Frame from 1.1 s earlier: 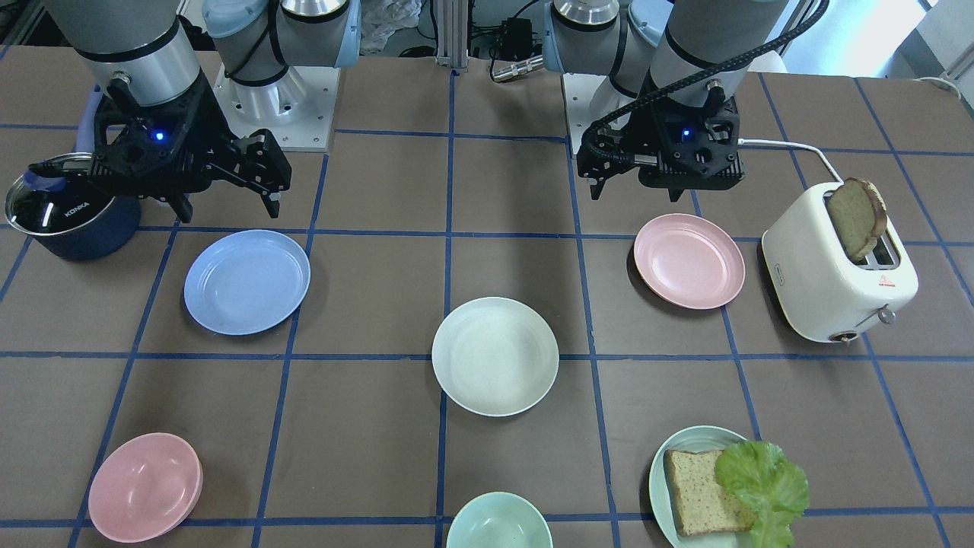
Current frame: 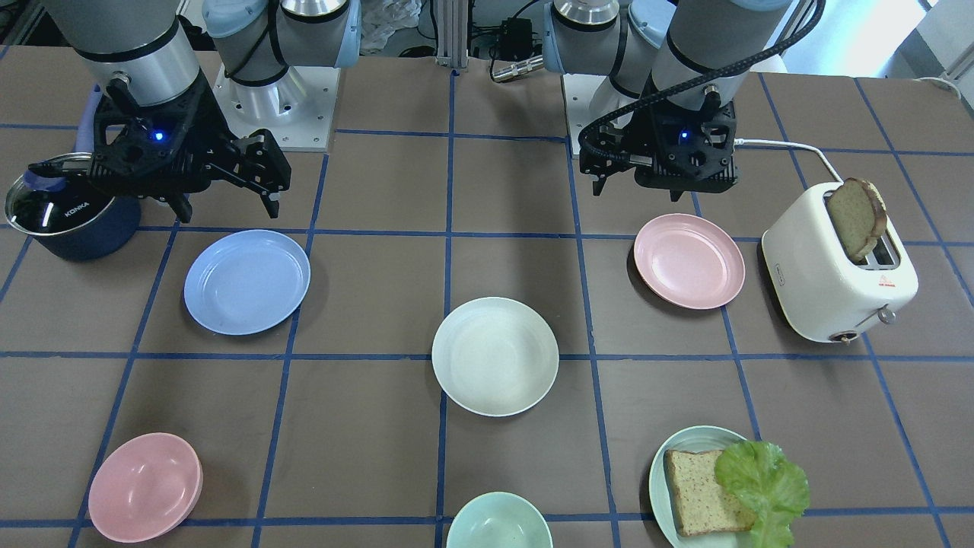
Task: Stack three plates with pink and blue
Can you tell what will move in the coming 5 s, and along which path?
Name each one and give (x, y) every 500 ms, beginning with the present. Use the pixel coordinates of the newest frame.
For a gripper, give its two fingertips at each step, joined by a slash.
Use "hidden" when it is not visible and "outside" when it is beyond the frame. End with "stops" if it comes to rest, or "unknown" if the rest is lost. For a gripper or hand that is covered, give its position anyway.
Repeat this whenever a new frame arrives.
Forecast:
pink plate: (689, 260) (690, 262) (691, 263) (689, 265) (685, 267) (682, 269) (654, 304) (578, 334) (531, 350) (518, 352) (505, 354)
blue plate: (247, 282) (247, 282) (247, 282) (247, 282) (247, 282) (247, 282) (247, 282) (250, 286) (250, 290) (244, 296) (239, 301)
robot's left gripper: (669, 198)/(599, 194) (654, 226)/(595, 225) (662, 244)/(609, 239) (657, 251)/(610, 247) (642, 253)/(616, 251) (626, 257)/(624, 257) (600, 286)/(597, 286) (518, 324)/(516, 325) (451, 340)/(449, 340) (446, 337)/(442, 337) (458, 344)/(423, 347)
robot's right gripper: (273, 213)/(194, 217) (272, 213)/(193, 217) (239, 238)/(166, 237) (215, 279)/(155, 275) (219, 288)/(166, 284) (210, 285)/(162, 279) (219, 282)/(183, 278) (208, 283)/(201, 283) (190, 283)/(187, 283) (158, 279)/(155, 279) (157, 283)/(154, 283)

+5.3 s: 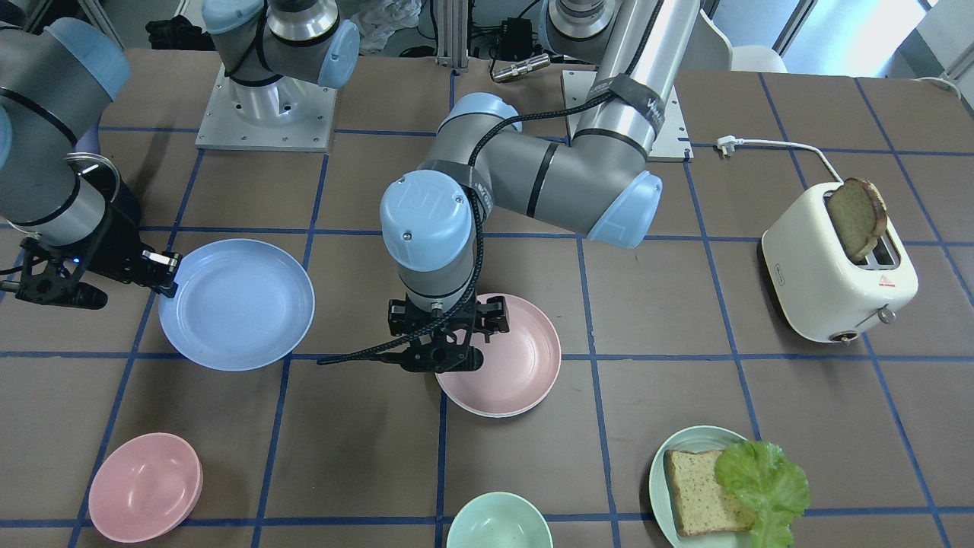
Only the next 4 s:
blue plate: (236, 304) (327, 321) (418, 338) (489, 352) stops
robot's left gripper: (485, 338)/(428, 340) (593, 277)/(523, 278) (640, 215)/(569, 218) (668, 231)/(597, 237) (673, 216)/(603, 223) stops
robot's right gripper: (176, 291)/(173, 291) (270, 306)/(267, 305) (372, 321)/(370, 321) (438, 327)/(435, 326) (438, 335)/(424, 331) (384, 344)/(337, 336) (284, 279)/(214, 273) (266, 221)/(190, 215) (259, 225)/(179, 223)

